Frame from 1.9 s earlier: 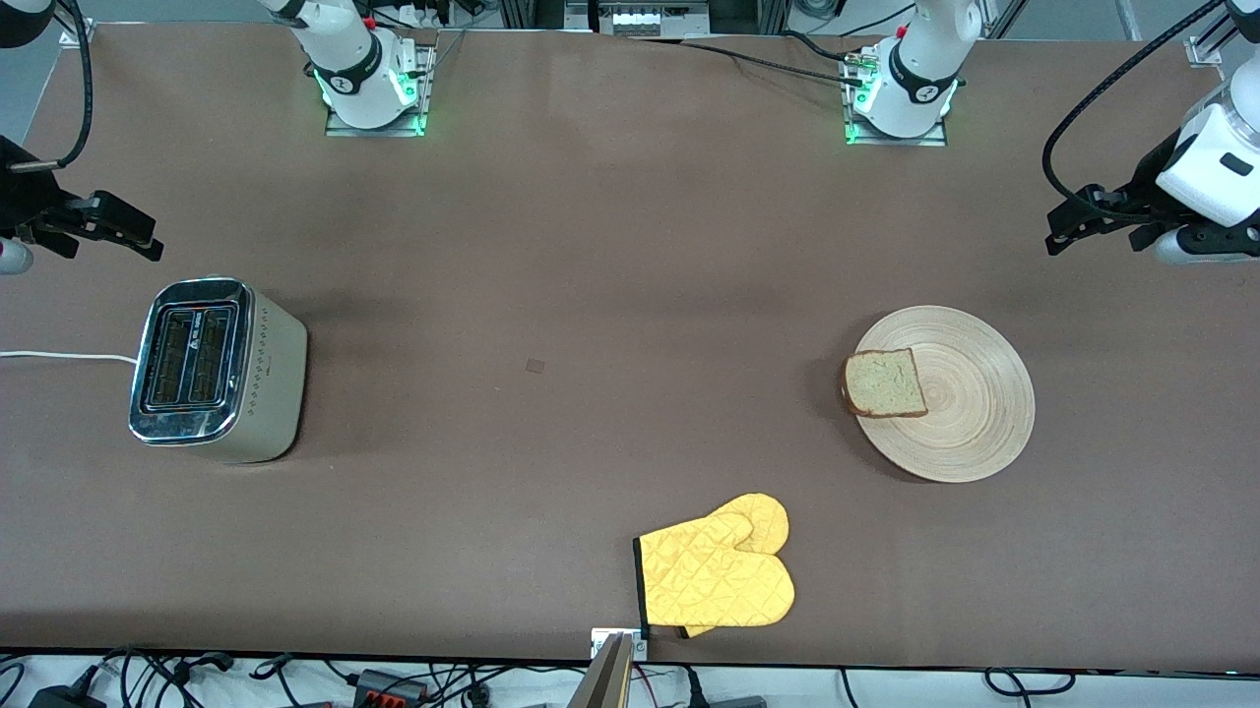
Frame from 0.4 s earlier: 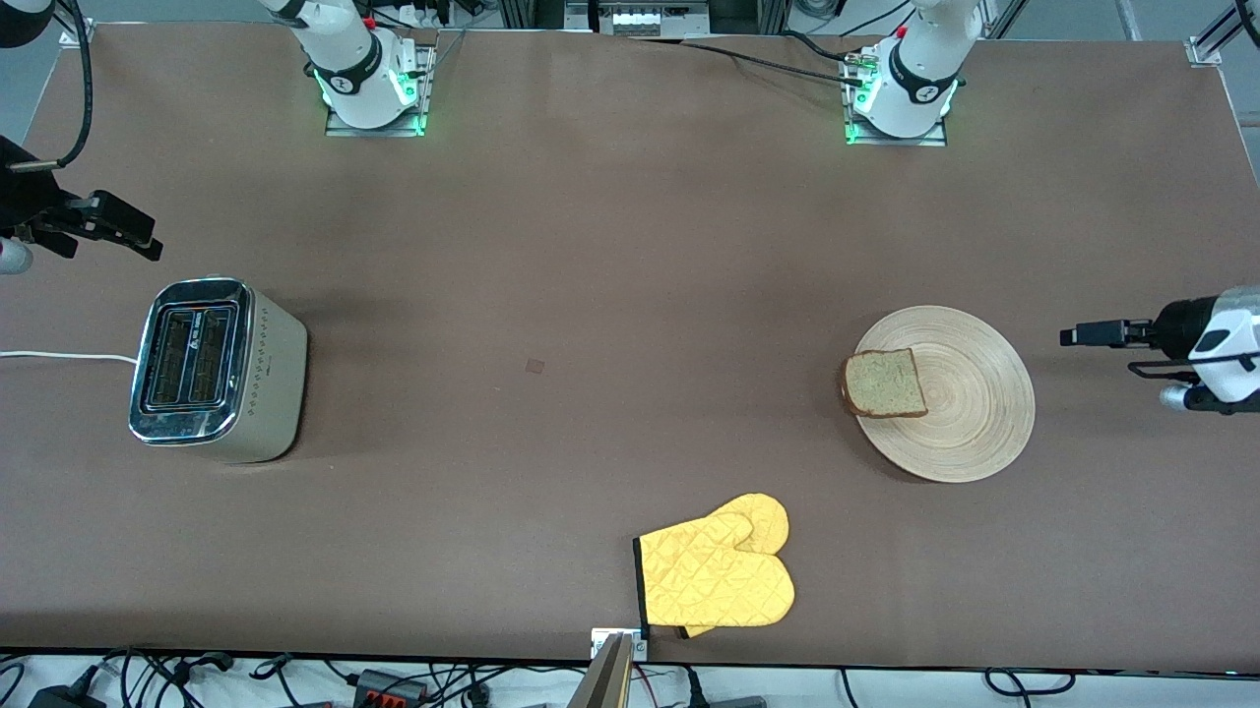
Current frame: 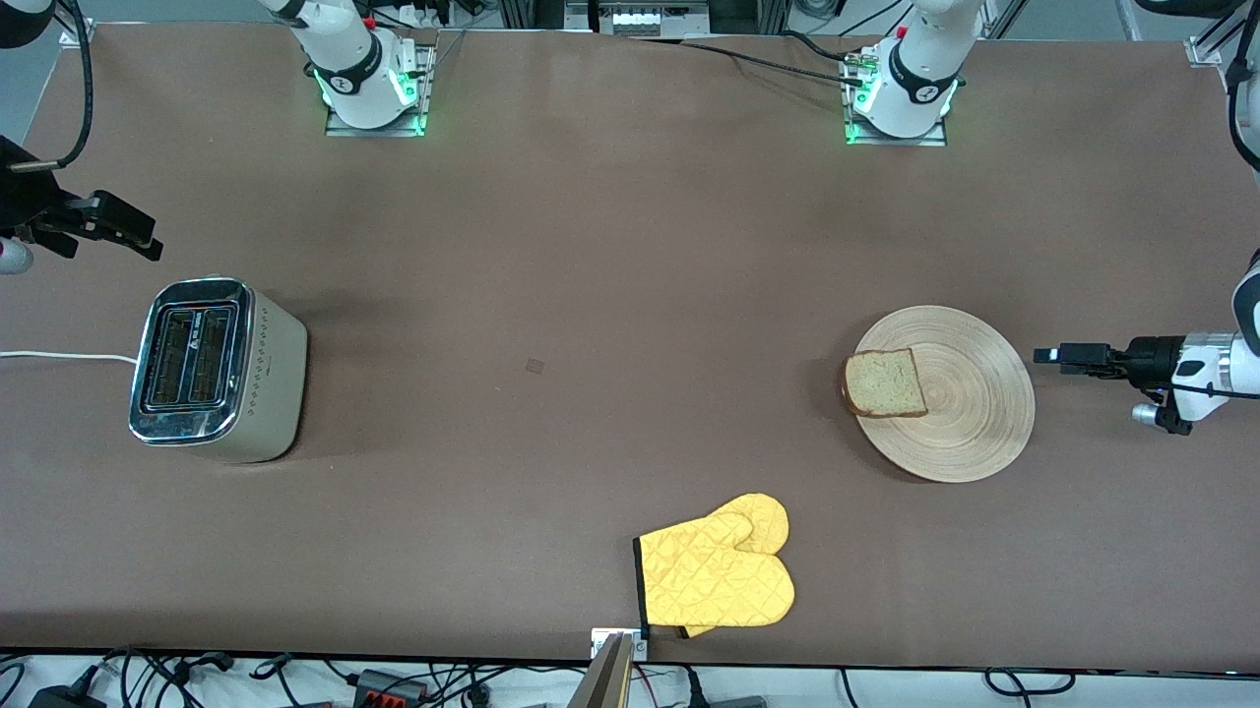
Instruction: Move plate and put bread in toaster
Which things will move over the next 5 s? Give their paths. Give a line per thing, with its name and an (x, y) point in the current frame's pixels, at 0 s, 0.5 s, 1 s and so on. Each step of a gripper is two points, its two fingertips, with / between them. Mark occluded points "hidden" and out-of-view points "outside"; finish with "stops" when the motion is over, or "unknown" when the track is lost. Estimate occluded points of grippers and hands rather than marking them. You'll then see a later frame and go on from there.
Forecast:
round wooden plate: (943, 393) (943, 393) (940, 393) (848, 388) (757, 383) (642, 364) (570, 348) (568, 345) (587, 350) (602, 354) (602, 354)
slice of bread: (884, 384) (884, 384) (881, 383) (791, 377) (702, 371) (587, 350) (516, 332) (516, 328) (539, 330) (557, 332) (557, 332)
robot's left gripper: (1034, 356)/(1059, 367) (1009, 370)/(1025, 378) (990, 372)/(998, 377) (950, 374)/(951, 374) (833, 373)/(833, 374) (694, 352)/(695, 353) (626, 336)/(628, 338) (622, 337)/(625, 339) (650, 352)/(657, 358) (786, 358)/(791, 366) (873, 358)/(880, 369)
robot's right gripper: (78, 250)/(155, 253) (79, 251)/(156, 254) (79, 251)/(157, 254) (79, 251)/(157, 254) (79, 251)/(157, 254) (80, 251)/(157, 254) (93, 265)/(169, 267) (233, 326)/(299, 318) (342, 336)/(390, 330) (414, 339)/(455, 338) (471, 333)/(511, 334)

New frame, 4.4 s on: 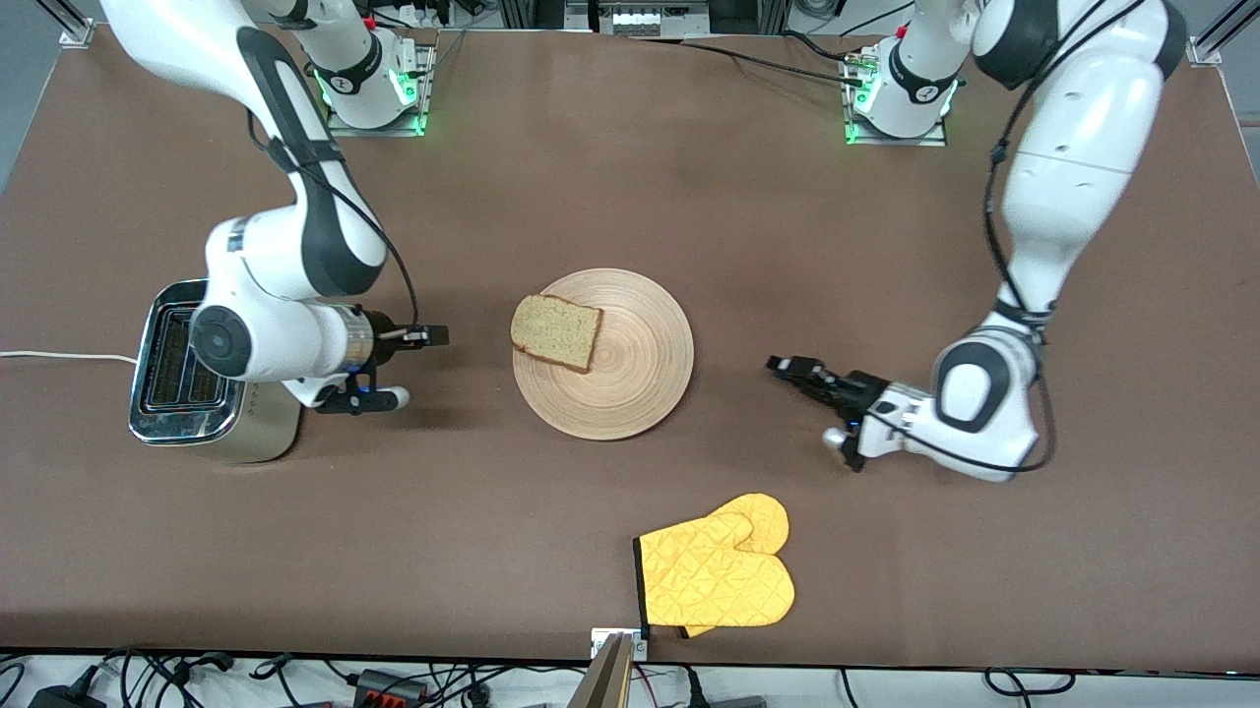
slice of bread: (557, 332) (557, 332) (557, 332) (557, 332) (557, 332) (557, 332) (558, 333) (554, 337) (481, 336) (328, 338) (177, 325)
robot's left gripper: (767, 360)/(772, 368) (853, 359)/(860, 369) (1006, 345)/(1019, 357) (1084, 291)/(1124, 310) (1092, 305)/(1167, 337) (1074, 268)/(1148, 291) (994, 255)/(1067, 252) (1030, 261)/(1110, 254) (1067, 251)/(1152, 255) (1054, 223)/(1137, 219) (1064, 229)/(1145, 224)
robot's right gripper: (402, 338)/(444, 335) (464, 335)/(504, 335) (489, 329)/(525, 332) (494, 320)/(524, 325) (500, 317)/(521, 320) (504, 317)/(519, 320) (510, 318)/(516, 319) (520, 322)/(522, 322) (459, 306)/(461, 306) (290, 303)/(293, 303) (118, 295)/(122, 296)

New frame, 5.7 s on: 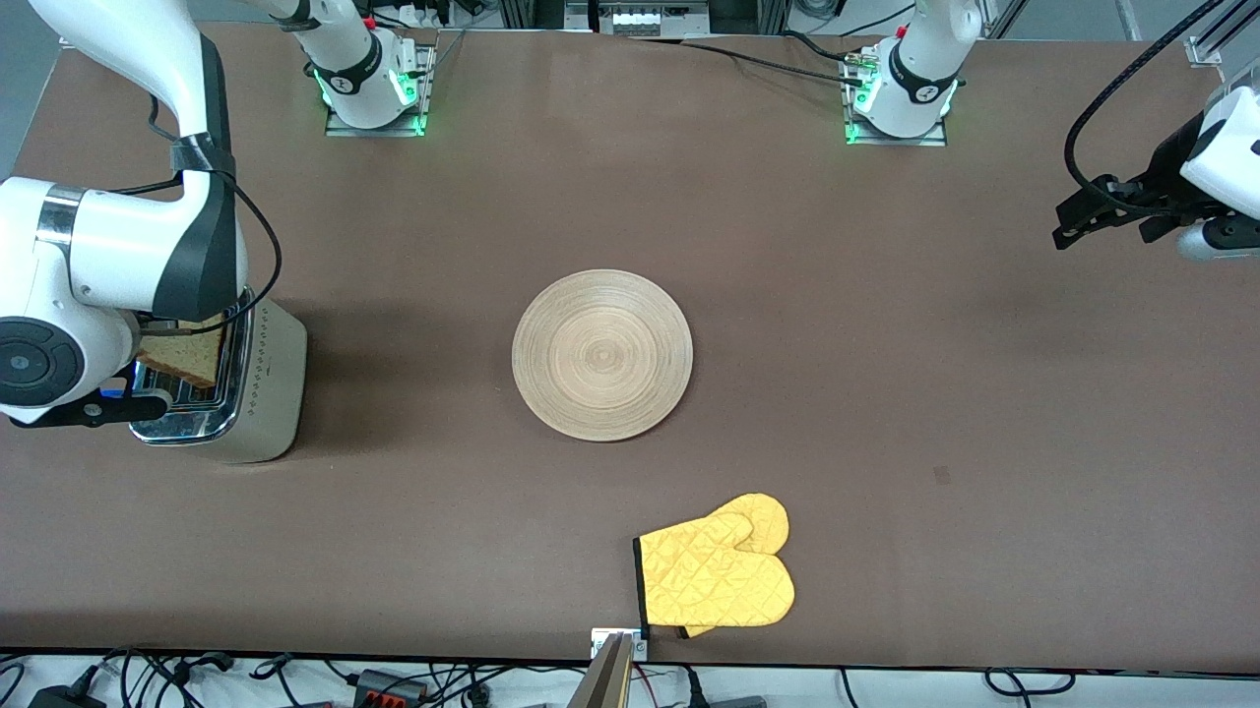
robot's right gripper: (122, 314)/(125, 314) (113, 314)/(116, 314) (121, 314)/(124, 314) (141, 332)/(146, 332) (118, 346)/(183, 347) (141, 332)/(225, 331) (83, 344)/(160, 351) (39, 335)/(118, 341) (70, 295)/(147, 299) (78, 255)/(154, 259) (80, 254)/(156, 257)

